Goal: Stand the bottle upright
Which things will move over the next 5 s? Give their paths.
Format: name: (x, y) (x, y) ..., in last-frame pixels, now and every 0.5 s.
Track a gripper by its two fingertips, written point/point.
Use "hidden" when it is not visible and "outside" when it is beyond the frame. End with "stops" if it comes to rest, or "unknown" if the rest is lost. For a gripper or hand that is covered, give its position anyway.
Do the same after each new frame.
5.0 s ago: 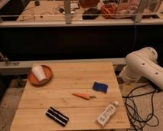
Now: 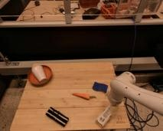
clear plastic bottle with white label: (107, 115) (107, 114) (107, 113) (108, 112) (108, 111) (108, 109) (108, 108) (109, 107) (109, 106) (109, 105) (110, 104)
robot's right gripper: (114, 115)/(106, 96) (113, 117)/(106, 99) (111, 119)/(103, 100) (108, 120)/(102, 101) (108, 120)/(101, 102) (107, 118)/(101, 104) (105, 111)/(104, 108) (105, 109)/(105, 107) (106, 107)/(105, 105) (107, 108)/(105, 103) (107, 105)/(106, 103)

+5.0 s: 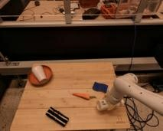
clear plastic bottle with white label: (110, 104) (109, 103) (108, 103) (108, 102) (107, 101) (107, 100) (106, 99) (106, 98) (105, 98) (104, 97) (104, 96)
robot's right gripper: (107, 105)/(106, 103) (106, 105)/(105, 101) (106, 104)/(104, 101) (105, 103)/(104, 101) (105, 103)/(103, 100) (104, 101)/(104, 100) (105, 101)/(104, 100) (104, 100)/(103, 99) (104, 100)/(103, 99) (103, 99)/(102, 98) (103, 97)/(102, 96)

